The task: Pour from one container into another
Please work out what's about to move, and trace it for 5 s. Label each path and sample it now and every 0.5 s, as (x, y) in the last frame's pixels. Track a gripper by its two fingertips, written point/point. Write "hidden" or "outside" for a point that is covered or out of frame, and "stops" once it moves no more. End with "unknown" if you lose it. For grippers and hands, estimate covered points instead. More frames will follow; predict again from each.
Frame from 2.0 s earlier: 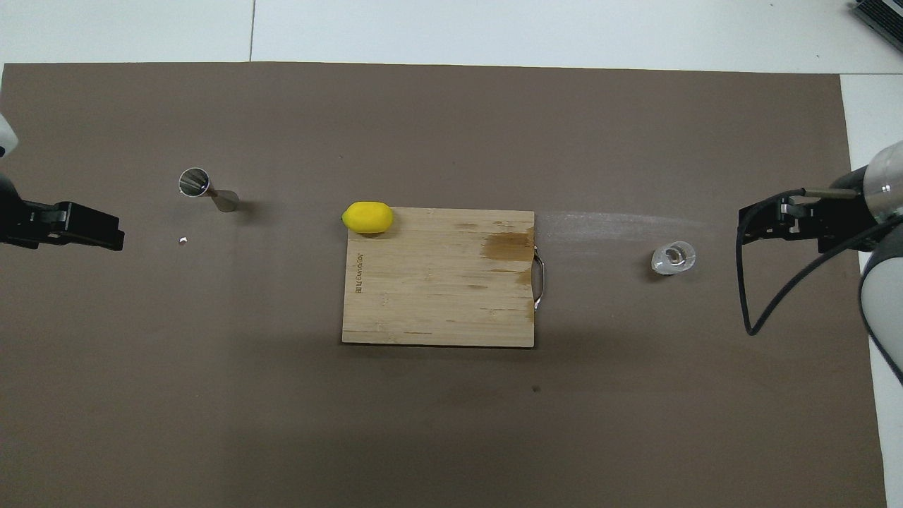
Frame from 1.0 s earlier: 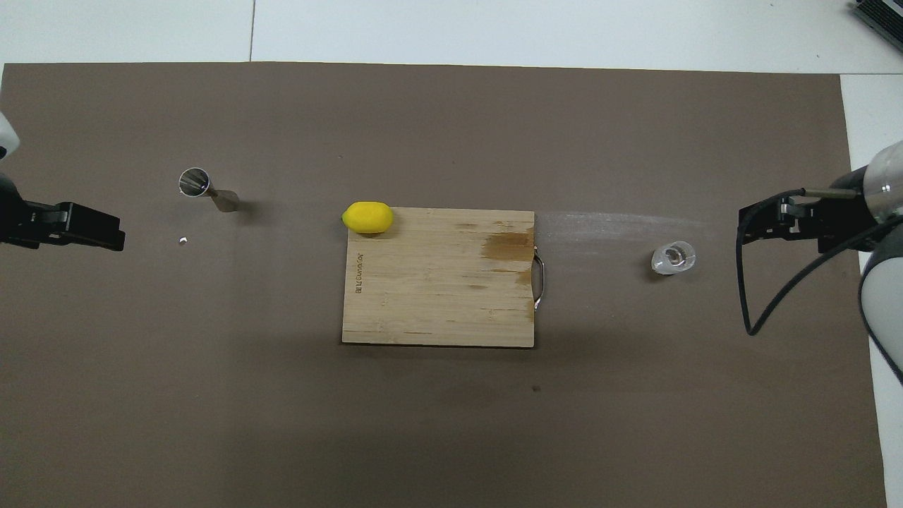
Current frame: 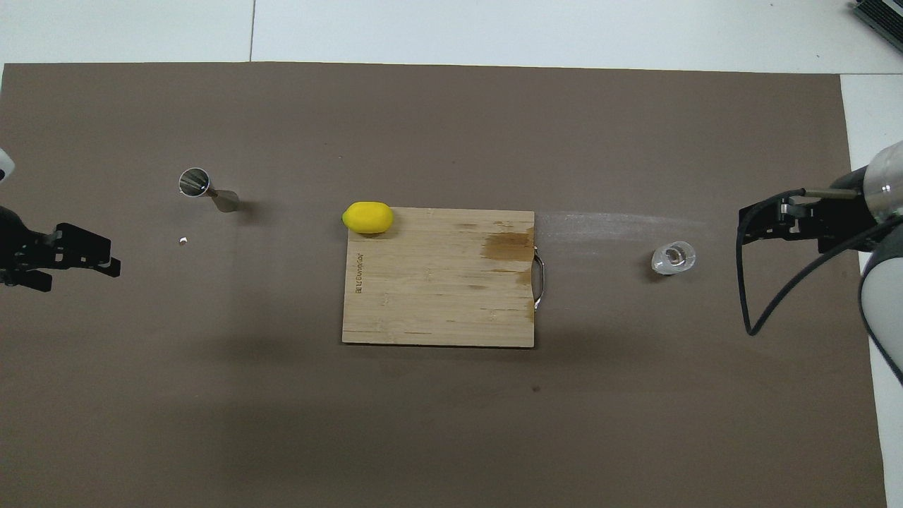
metal jigger: (207, 190) (207, 190) (207, 190) (207, 190) (207, 190) (207, 190) (207, 190) (207, 190) (210, 185) (270, 167) (383, 175)
robot's left gripper: (118, 265)/(58, 287) (133, 228)/(108, 285) (120, 177)/(137, 238) (154, 186)/(171, 238) (156, 174)/(177, 221) (169, 161)/(194, 203) (176, 160)/(202, 201) (184, 164)/(205, 198) (192, 167)/(205, 189) (243, 140)/(253, 167) (384, 154)/(391, 183)

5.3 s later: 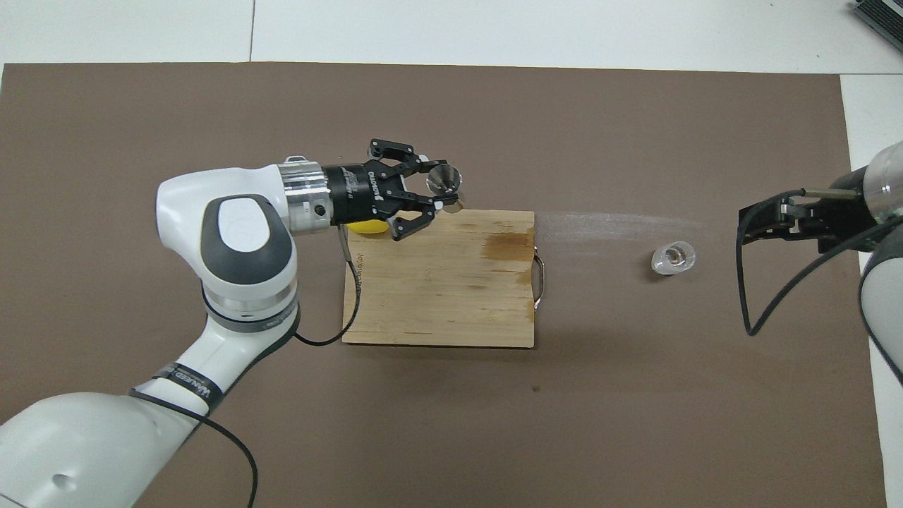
metal jigger: (447, 185) (496, 223) (494, 229) (495, 234) stops
robot's left gripper: (443, 163)/(453, 192) (497, 203)/(507, 231) (493, 210)/(503, 237) (496, 215)/(506, 242) (495, 216)/(505, 243) (489, 210)/(504, 249) (486, 200)/(506, 251) (431, 156)/(447, 218) (340, 121)/(350, 184) (270, 121)/(261, 181) (234, 152)/(193, 195)
robot's right gripper: (819, 244)/(743, 236) (820, 244)/(744, 236) (821, 257)/(747, 249) (805, 255)/(746, 236) (821, 233)/(767, 194) (791, 249)/(756, 200) (756, 263)/(731, 215) (727, 280)/(710, 234) (710, 284)/(695, 238) (696, 284)/(682, 238) (684, 280)/(673, 234)

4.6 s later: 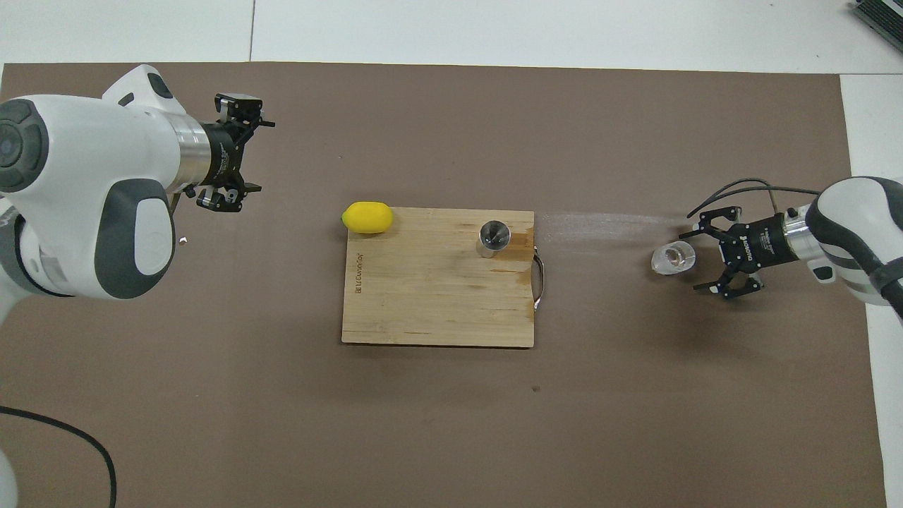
small clear glass: (673, 258) (673, 258) (673, 258) (673, 253) (651, 238) (584, 224) (537, 206) (529, 209) (517, 220) hidden hidden
robot's left gripper: (261, 127)/(244, 184) (236, 168)/(187, 201) (200, 209)/(138, 215) (142, 229)/(70, 231) (114, 244)/(35, 246) stops
robot's right gripper: (693, 284)/(680, 238) (675, 278)/(665, 232) (666, 282)/(656, 240) (661, 272)/(656, 247) (636, 253)/(631, 227) (575, 242)/(566, 215) (536, 227)/(527, 199) (536, 227)/(525, 200) (528, 239)/(513, 214) stops

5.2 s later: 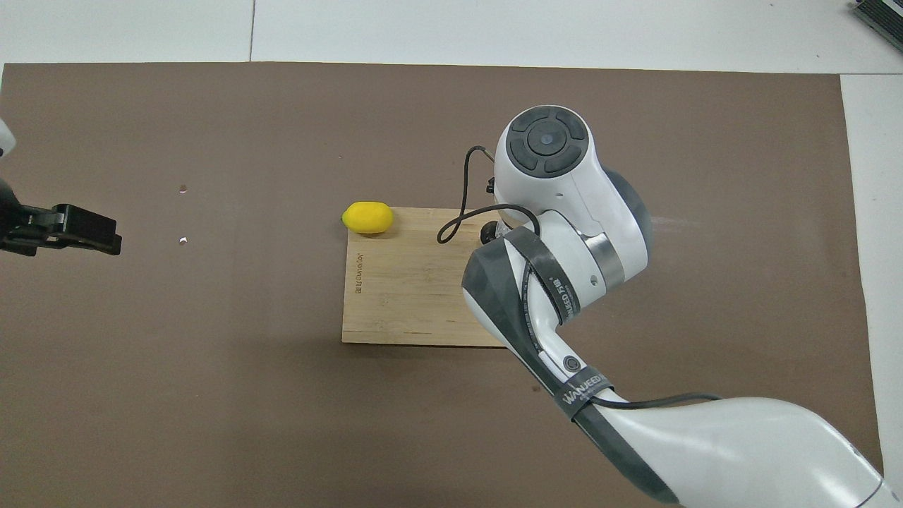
small clear glass: hidden hidden hidden hidden (532, 216) (555, 208) (597, 219) (649, 242) (678, 261) stops
robot's right gripper: (533, 239)/(515, 216) (532, 239)/(514, 217) (534, 240)/(516, 217) (538, 236)/(521, 212) (542, 233)/(528, 208) (569, 228)/(558, 201) (607, 244)/(597, 218) (643, 261)/(634, 236) (667, 276)/(659, 252) (680, 283)/(671, 244) (722, 284)/(705, 238)

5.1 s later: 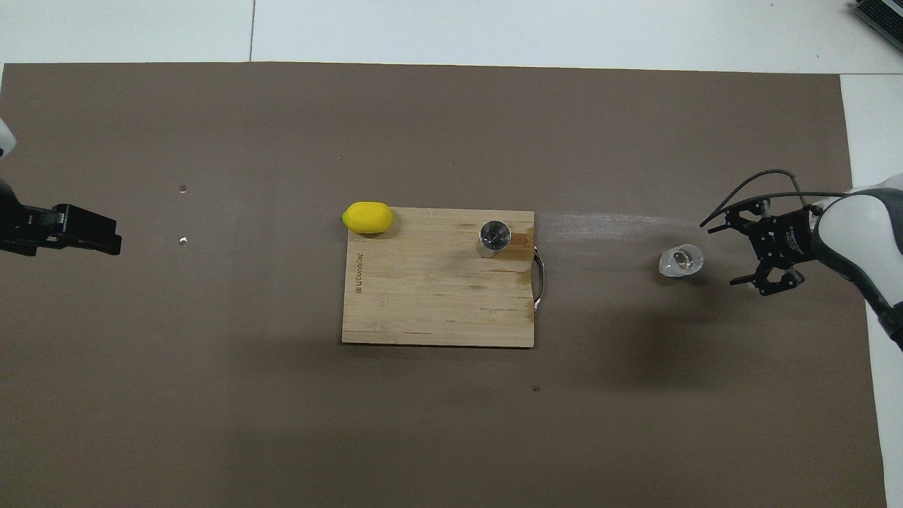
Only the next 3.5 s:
robot's right gripper: (732, 279)/(711, 233) (721, 269)/(682, 229) (702, 264)/(646, 247) (758, 245)/(686, 231) (788, 252)/(712, 243) (785, 272)/(709, 265) (794, 276)/(716, 269) (795, 259)/(718, 257)

